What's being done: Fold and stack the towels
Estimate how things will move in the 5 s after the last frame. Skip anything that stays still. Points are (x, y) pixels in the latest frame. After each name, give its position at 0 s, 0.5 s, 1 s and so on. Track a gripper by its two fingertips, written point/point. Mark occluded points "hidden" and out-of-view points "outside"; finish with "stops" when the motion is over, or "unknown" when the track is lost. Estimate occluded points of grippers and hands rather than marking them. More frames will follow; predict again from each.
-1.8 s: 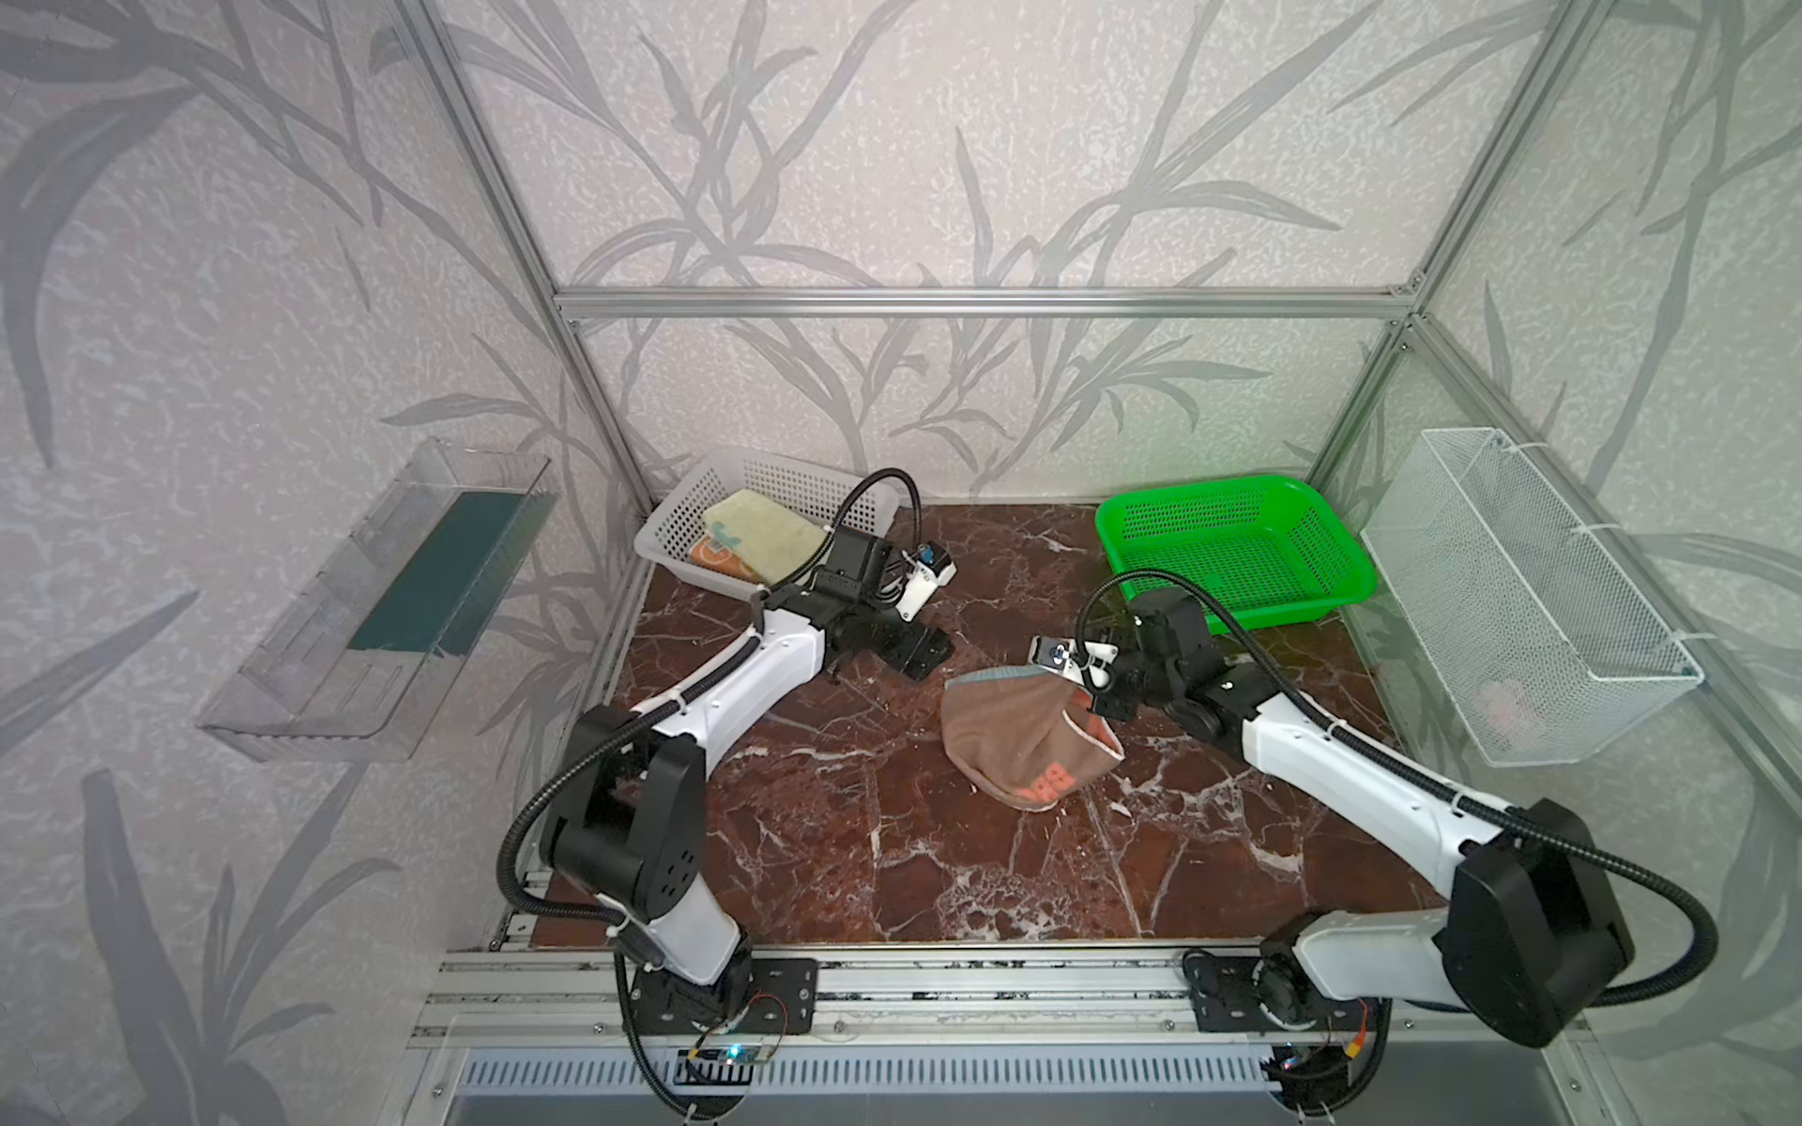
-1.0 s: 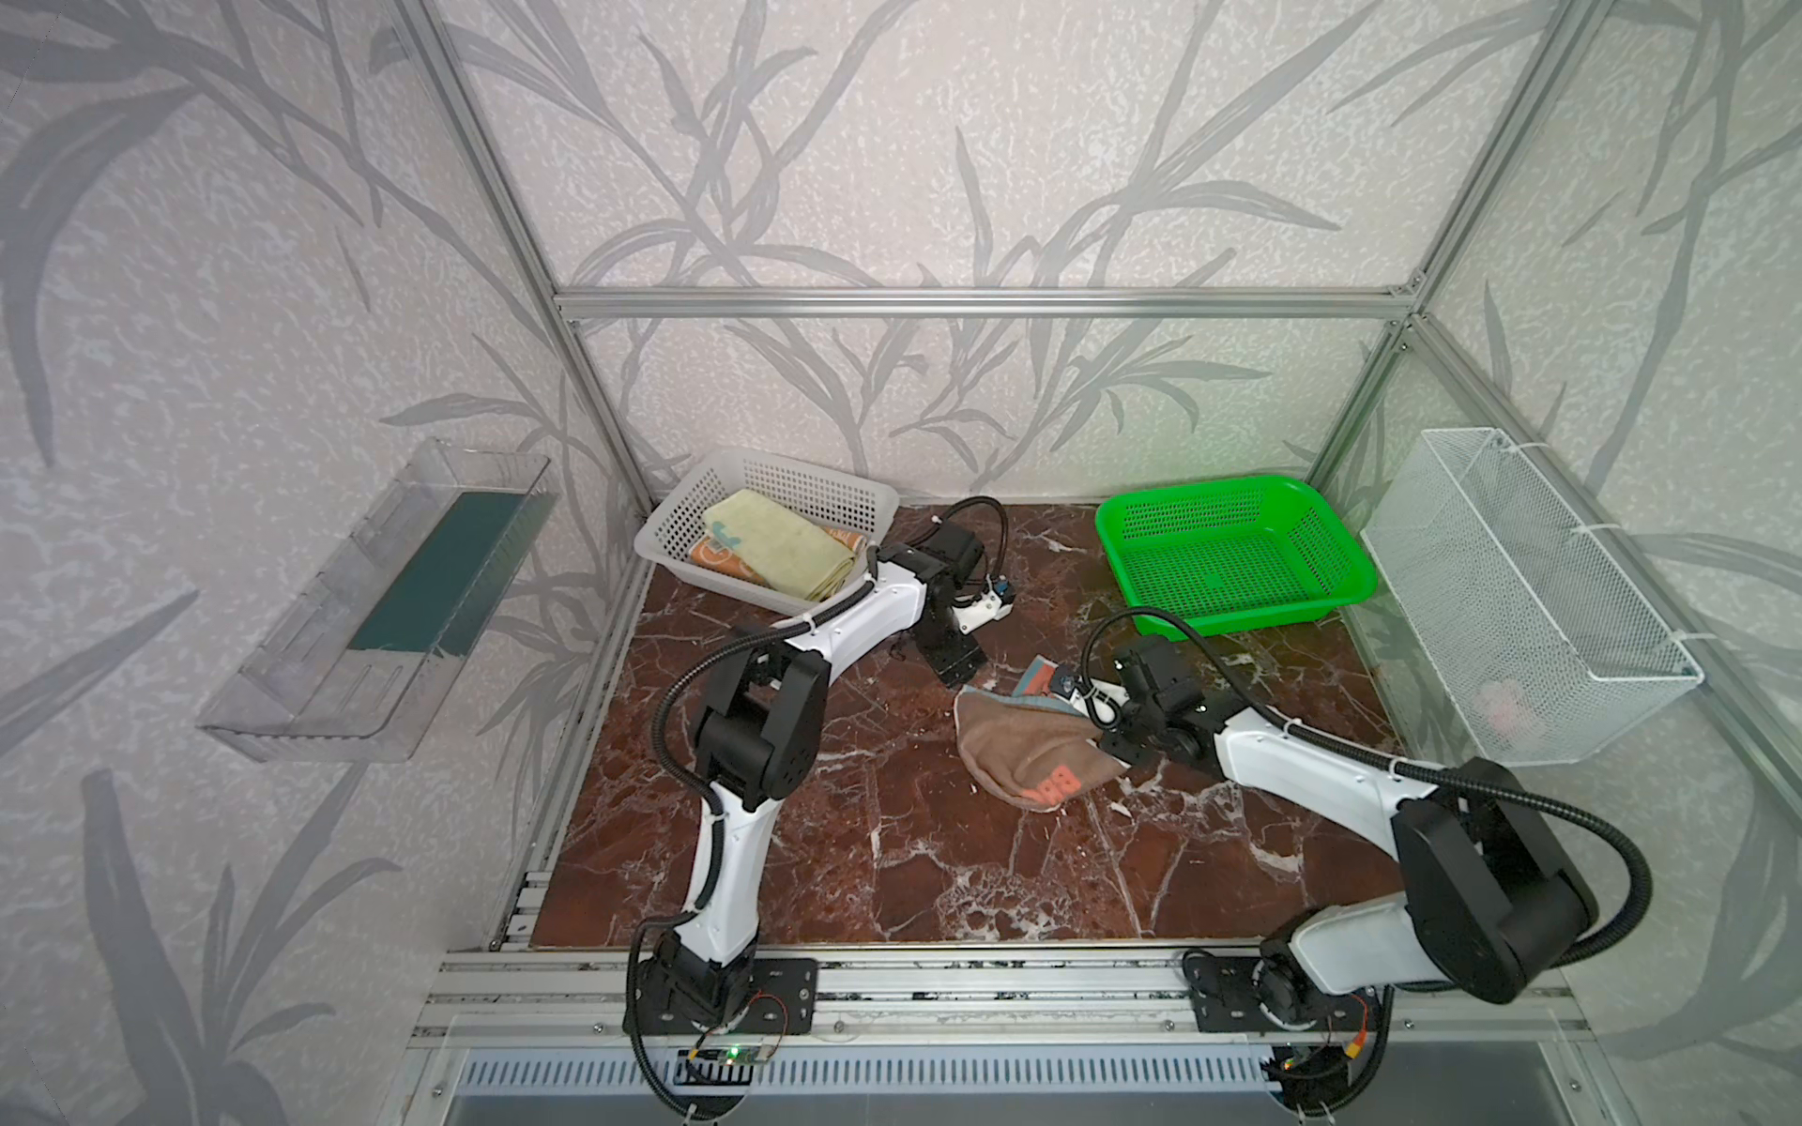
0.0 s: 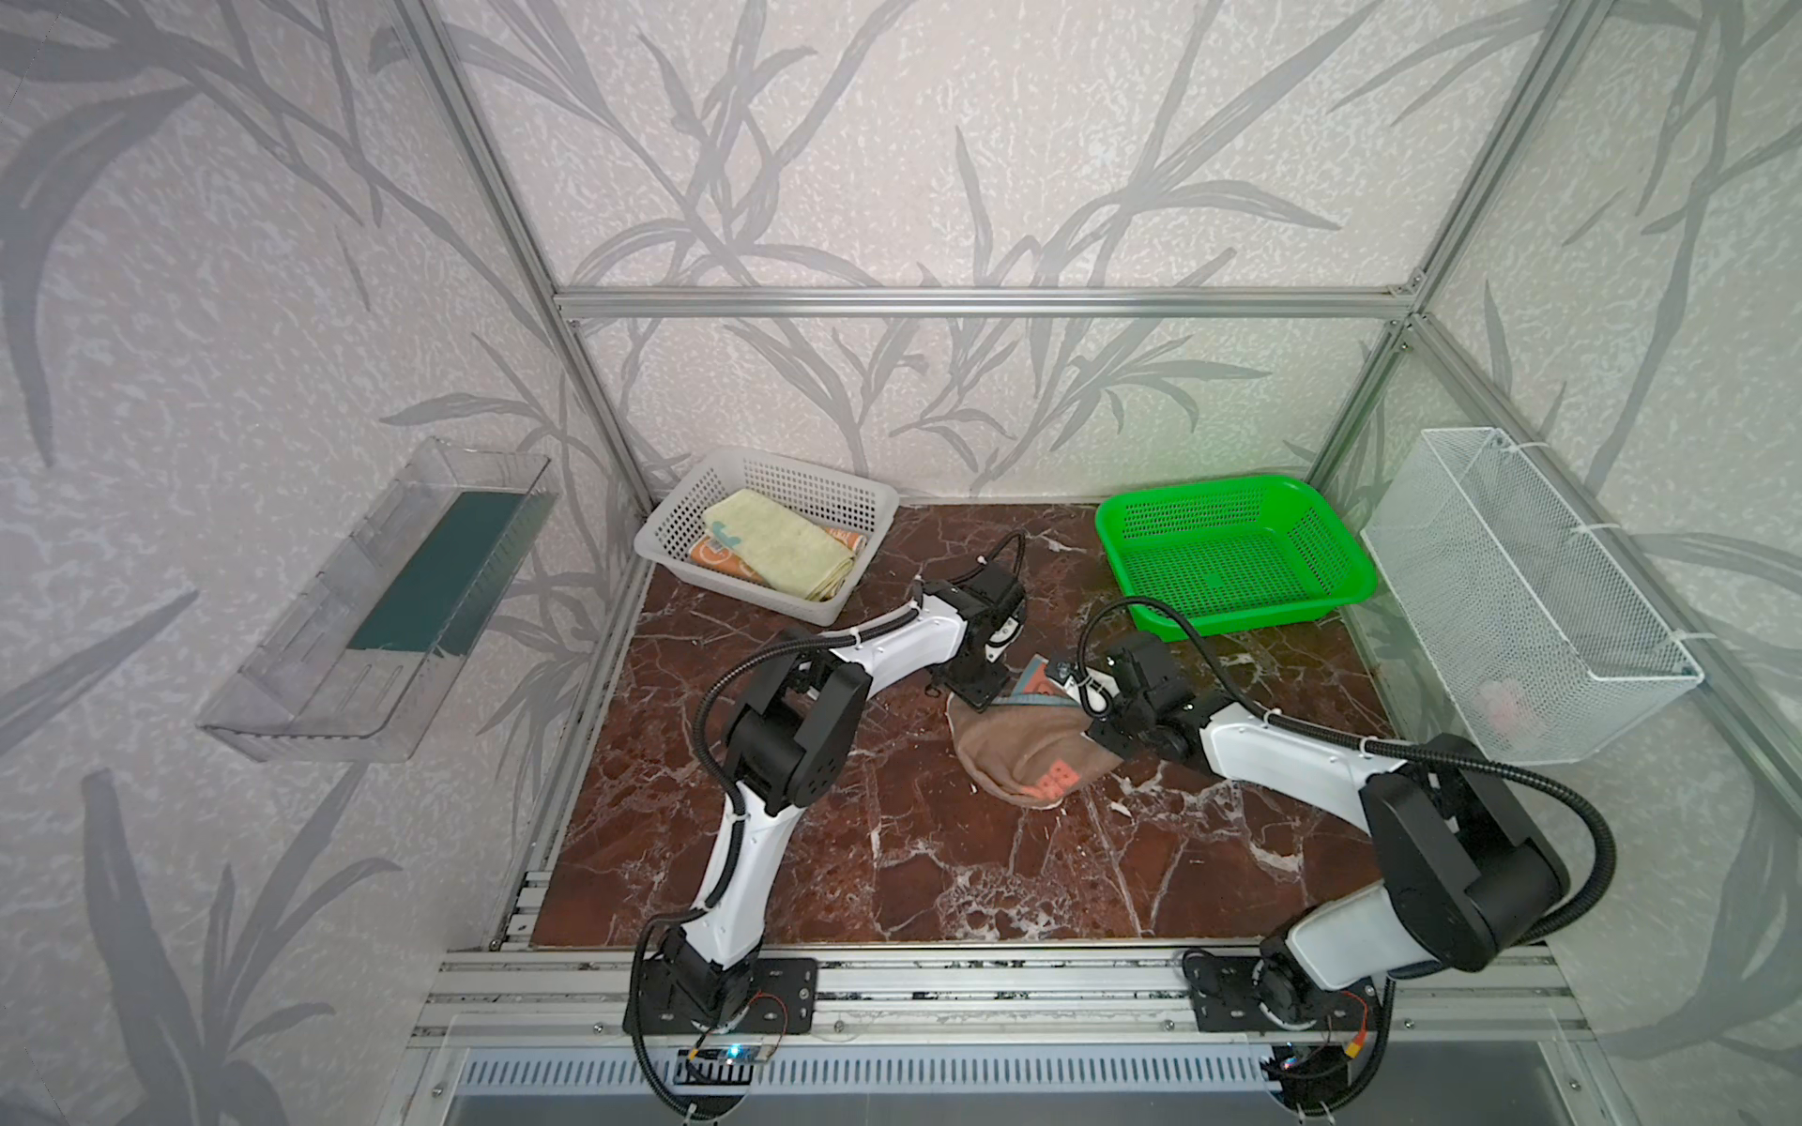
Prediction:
brown and orange bear towel: (1031, 740) (1031, 740) (1031, 740) (1031, 740) (1030, 740) (1029, 737) (1023, 702) (1009, 624) (989, 569) (966, 588) (970, 648)
robot's left gripper: (956, 678)/(986, 702) (954, 683)/(983, 701) (940, 677)/(969, 689) (947, 688)/(975, 703) (953, 695)/(965, 702) (958, 698)/(959, 699) (942, 616)/(943, 617) (923, 515)/(925, 515) (887, 456)/(888, 457) (851, 481)/(852, 482) (857, 483)/(859, 484)
robot's right gripper: (1099, 705)/(1101, 702) (1100, 703)/(1102, 699) (1100, 702)/(1103, 699) (1100, 702)/(1102, 698) (1100, 705)/(1102, 701) (1099, 699)/(1101, 696) (1086, 652)/(1089, 649) (1086, 539)/(1090, 536) (1083, 492)/(1087, 489) stops

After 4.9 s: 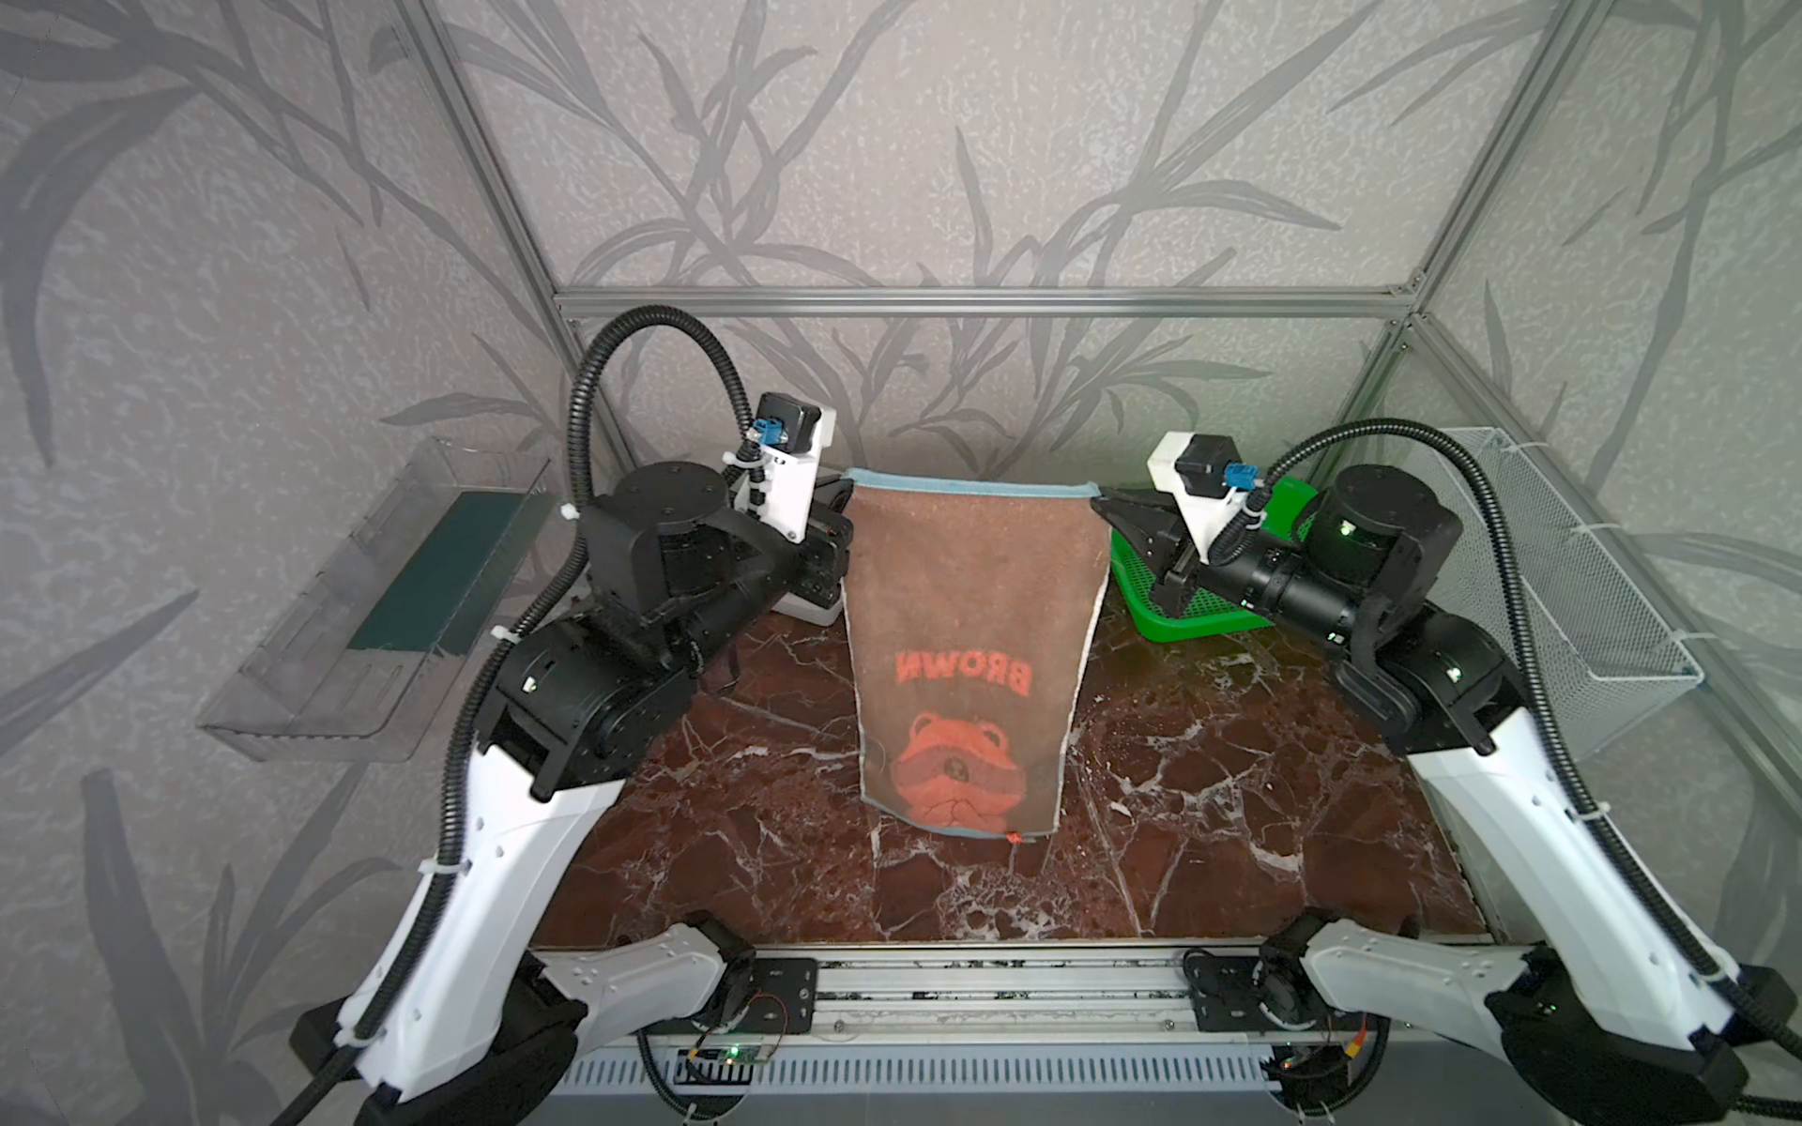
brown and orange bear towel: (969, 647) (974, 650) (979, 652) (983, 660) (984, 678) (986, 695) stops
robot's left gripper: (847, 484)/(849, 485) (888, 483)/(889, 484) (907, 496)/(908, 497) (903, 544)/(905, 544) (907, 593)/(909, 594) (910, 657)/(911, 657) (912, 677)/(913, 678) (906, 714)/(908, 714) (872, 731)/(910, 742) (857, 704)/(914, 720) (879, 615)/(932, 637)
robot's right gripper: (1097, 497)/(1101, 492) (1071, 485)/(1075, 482) (1047, 520)/(1050, 518) (1045, 562)/(1048, 559) (1062, 620)/(1064, 617) (1067, 678)/(1069, 675) (1068, 716)/(1071, 714) (1062, 745)/(1065, 743) (1064, 773)/(1079, 763) (1066, 745)/(1085, 733) (1049, 660)/(1069, 643)

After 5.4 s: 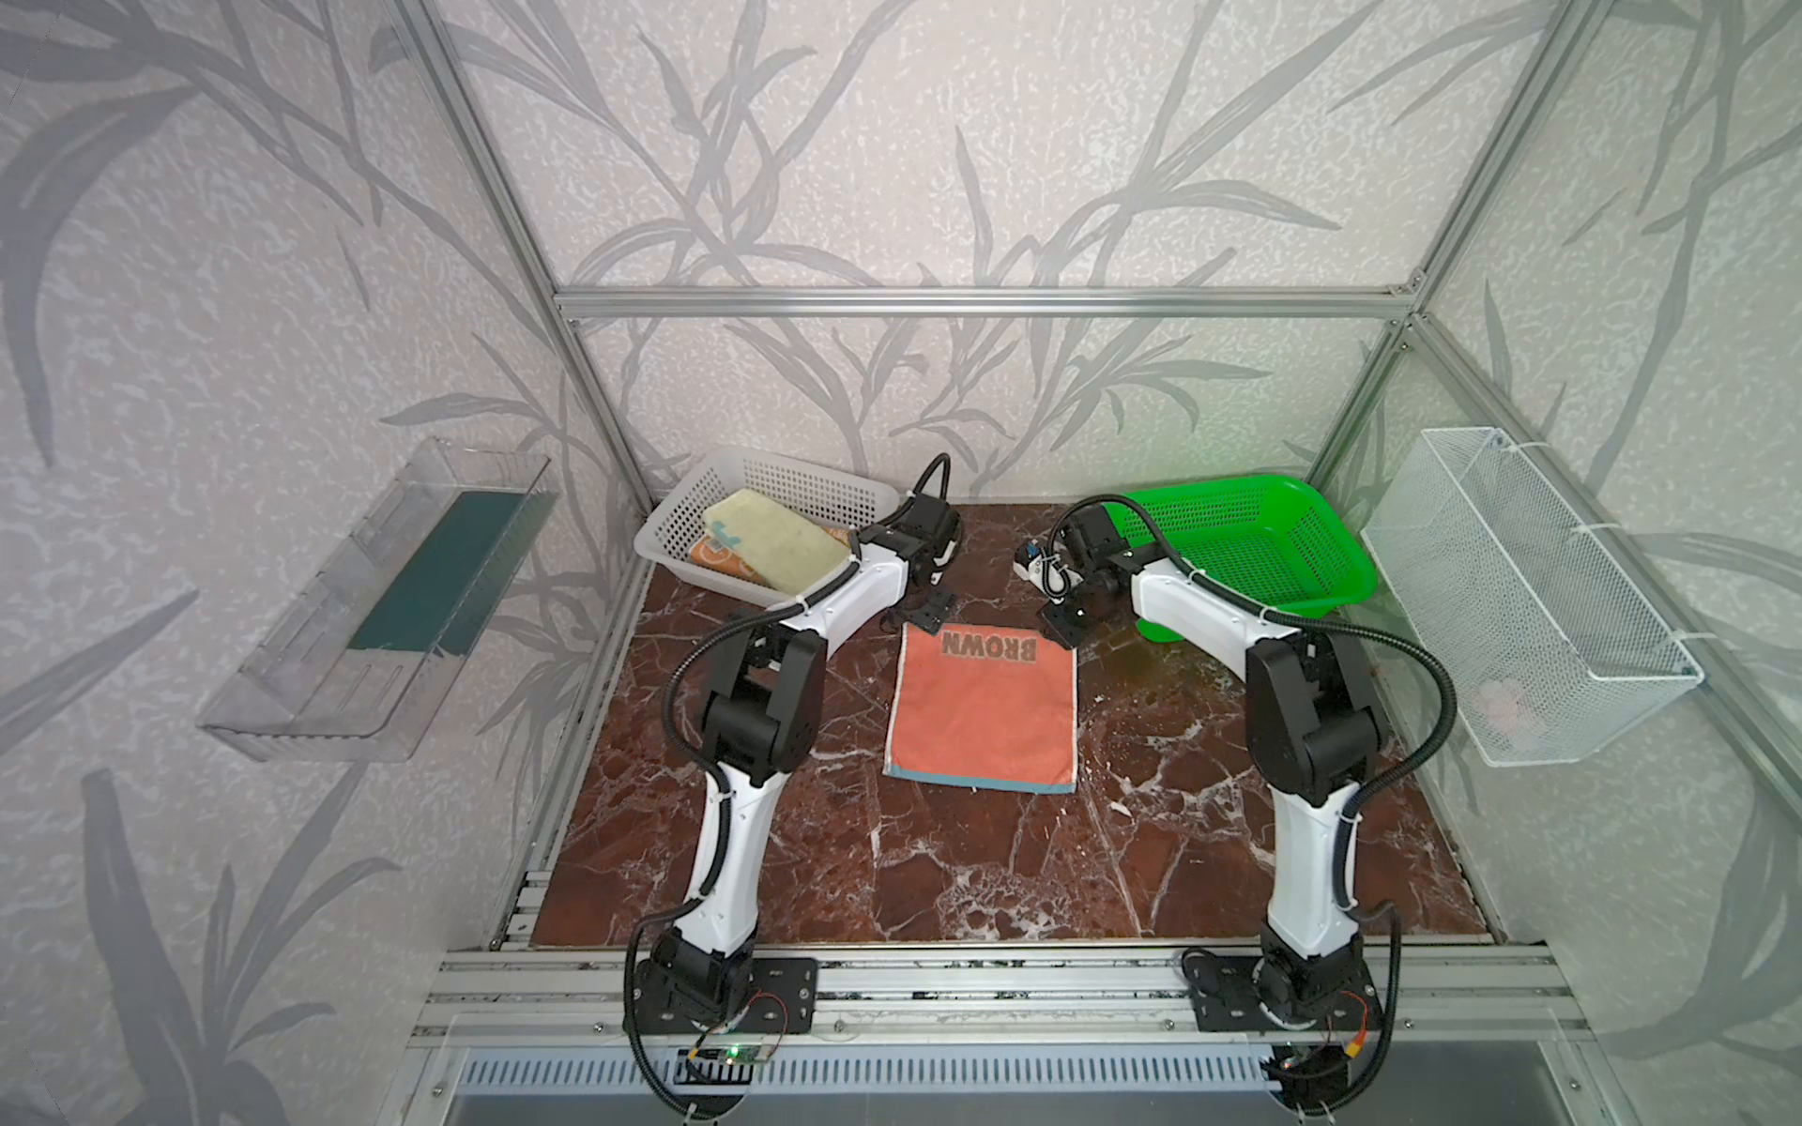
robot's left gripper: (892, 593)/(934, 618) (895, 608)/(923, 631) (894, 609)/(920, 633) (904, 621)/(916, 633) (913, 631)/(914, 632) (905, 617)/(906, 617) (890, 604)/(891, 605) (876, 617)/(877, 617) (875, 666)/(876, 667) (869, 681)/(871, 681) (868, 700)/(869, 701)
robot's right gripper: (1043, 634)/(1062, 616) (1052, 643)/(1069, 626) (1054, 645)/(1070, 629) (1055, 642)/(1061, 636) (1056, 641)/(1058, 638) (1056, 639)/(1057, 638) (1048, 625)/(1050, 623) (1038, 661)/(1039, 659) (1046, 688)/(1047, 686) (1036, 731)/(1038, 729) (1032, 754)/(1034, 752)

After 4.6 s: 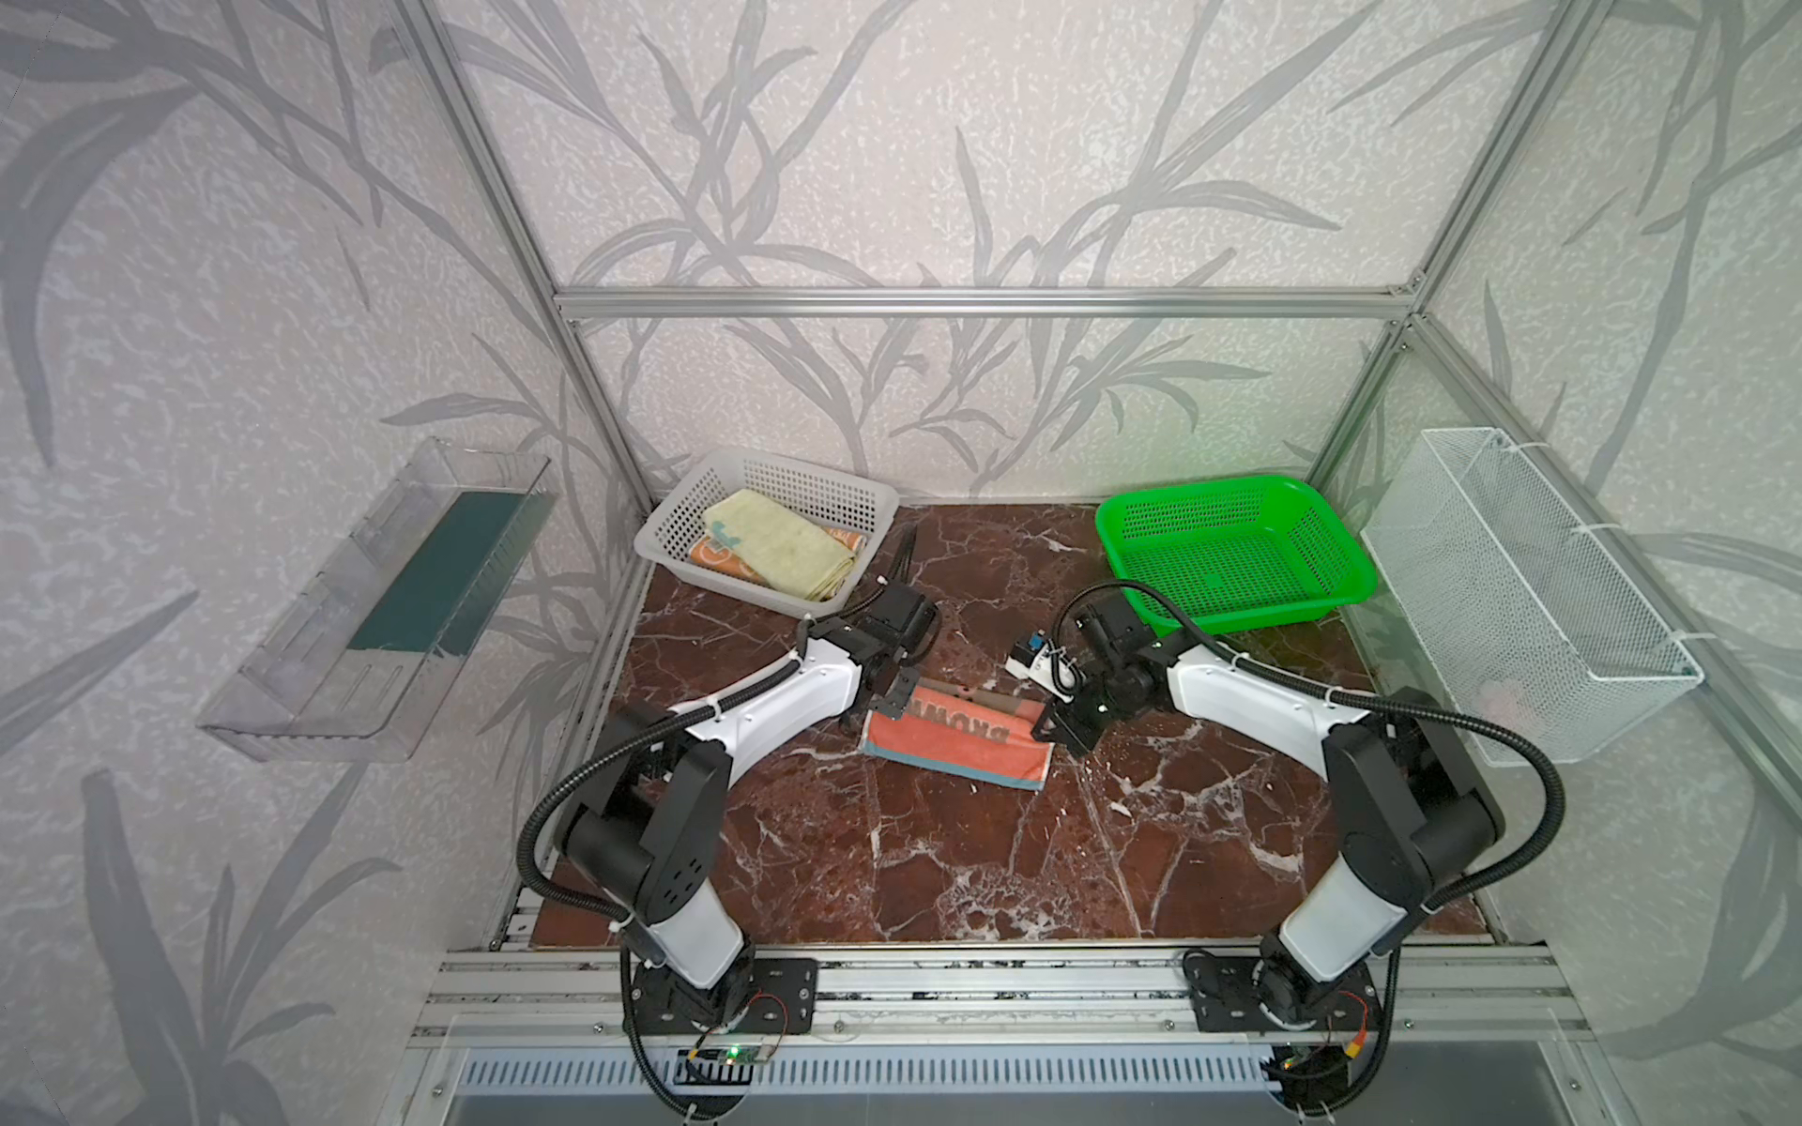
brown and orange bear towel: (960, 732) (960, 734) (965, 736) (960, 739) (950, 737) (943, 732) (946, 727) (948, 722) (929, 662) (909, 602) (869, 574)
robot's left gripper: (870, 683)/(871, 684) (868, 705)/(870, 706) (849, 714)/(883, 728) (837, 698)/(905, 717) (826, 703)/(892, 708) (848, 718)/(901, 717) (887, 711)/(889, 711) (889, 697)/(890, 697) (883, 638)/(884, 638) (882, 532)/(883, 532) (825, 500)/(826, 500)
robot's right gripper: (1036, 737)/(1037, 735) (1032, 761)/(1036, 756) (1036, 798)/(1046, 782) (1039, 779)/(1054, 759) (1002, 759)/(1021, 746) (992, 754)/(1013, 744) (988, 750)/(1009, 740) (987, 748)/(1015, 734) (1015, 718)/(1072, 687) (1029, 713)/(1088, 680) (1028, 725)/(1085, 689)

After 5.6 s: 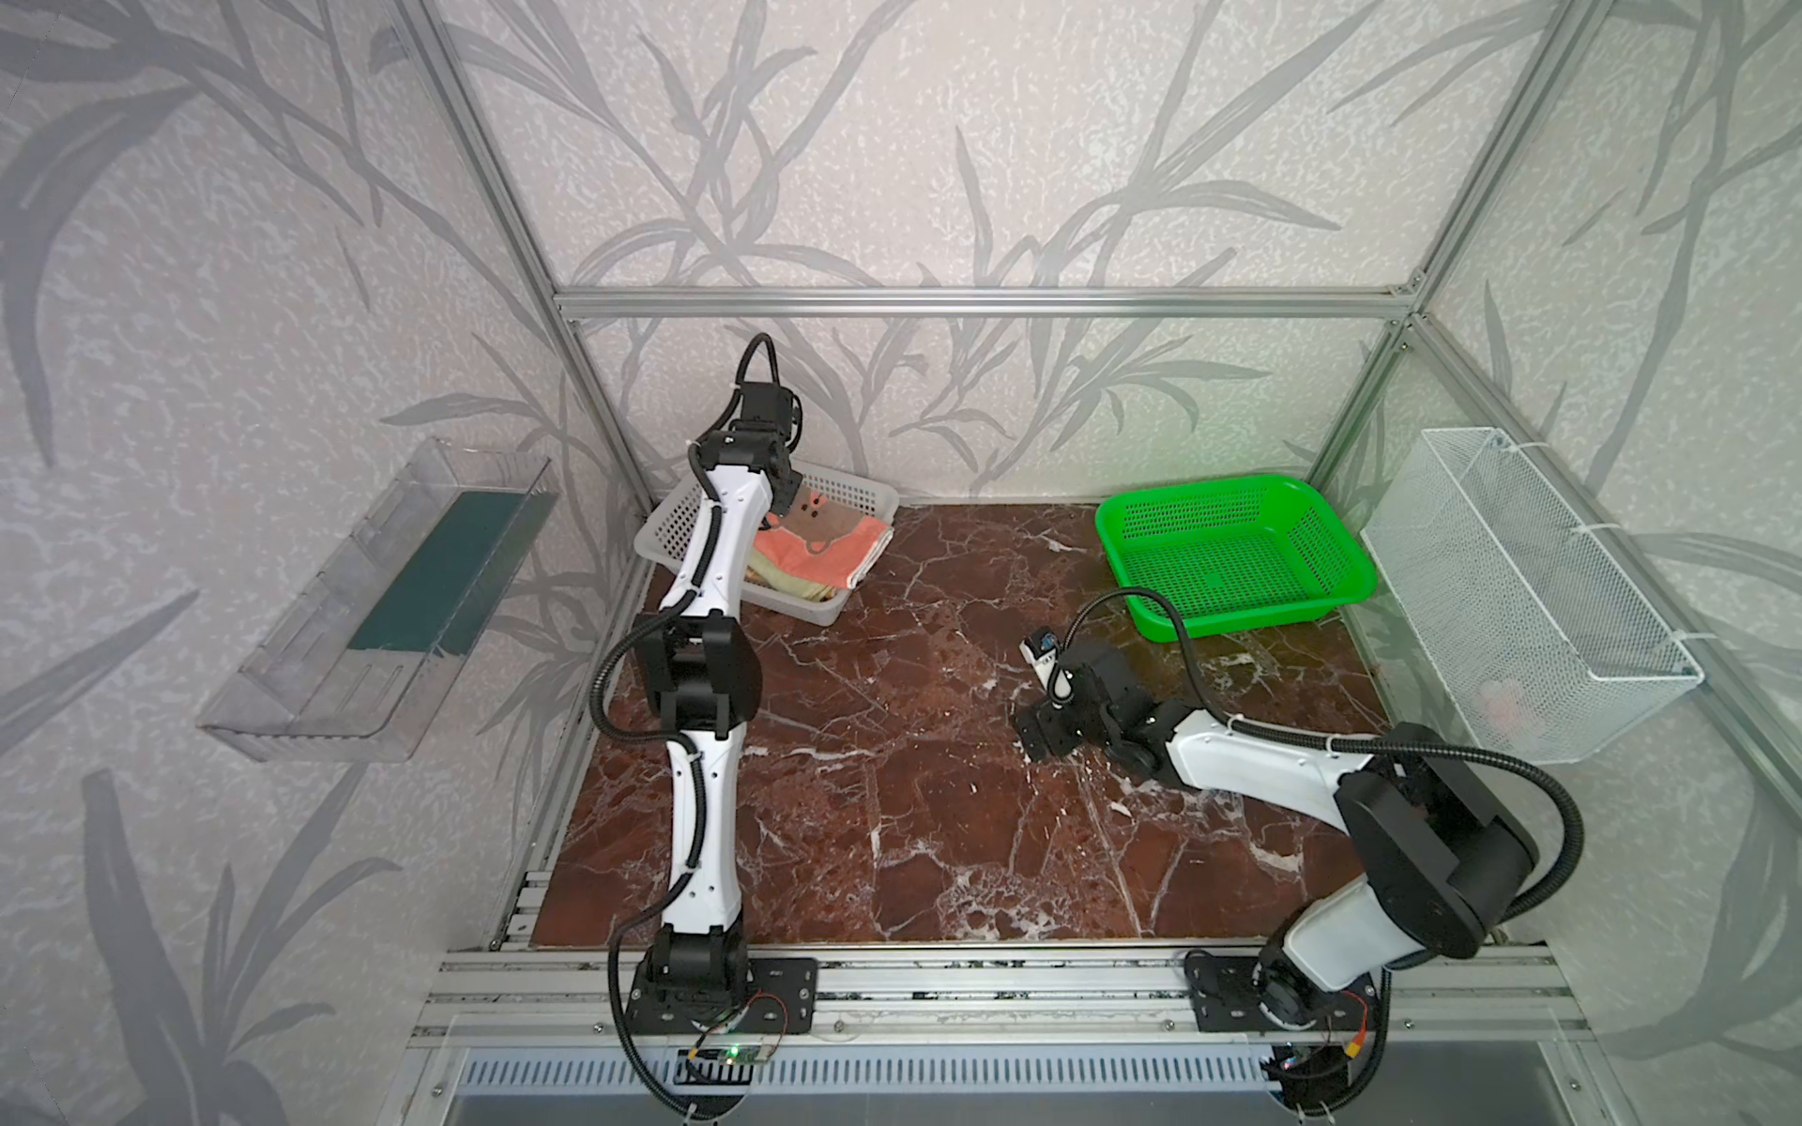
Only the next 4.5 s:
brown and orange bear towel: (819, 540) (784, 553) stops
robot's left gripper: (757, 490)/(758, 490) (741, 509)/(741, 509) (702, 477)/(758, 502) (704, 493)/(771, 509) (721, 627)/(793, 631) (718, 698)/(788, 696) (714, 662)/(783, 655) stops
robot's right gripper: (1013, 719)/(1069, 684) (999, 720)/(1053, 686) (988, 723)/(1041, 688) (1007, 709)/(1063, 672) (1108, 674)/(1174, 651) (1131, 678)/(1197, 659) (1145, 667)/(1212, 653) stops

